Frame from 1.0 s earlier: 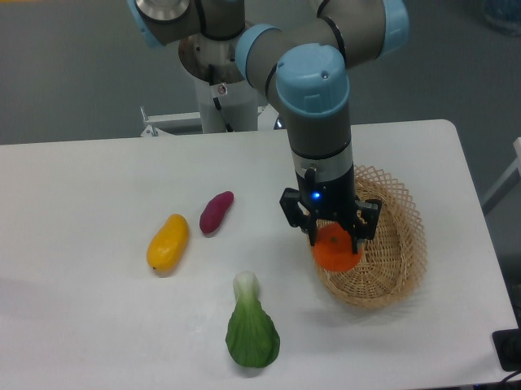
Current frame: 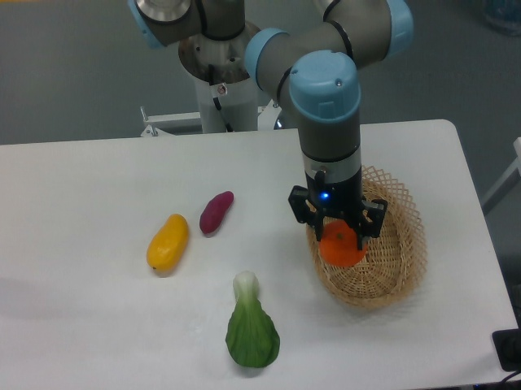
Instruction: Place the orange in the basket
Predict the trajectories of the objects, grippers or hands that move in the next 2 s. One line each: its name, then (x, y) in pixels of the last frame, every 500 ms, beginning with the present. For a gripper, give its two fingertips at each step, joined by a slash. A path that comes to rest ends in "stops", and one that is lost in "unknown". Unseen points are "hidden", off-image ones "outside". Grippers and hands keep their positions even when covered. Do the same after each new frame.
orange: (343, 244) (363, 224) (348, 222) (348, 225) (347, 229)
gripper: (355, 246)/(322, 240) (378, 227)/(351, 215) (361, 226)/(338, 212) (356, 229)/(332, 215) (374, 234)/(335, 213)

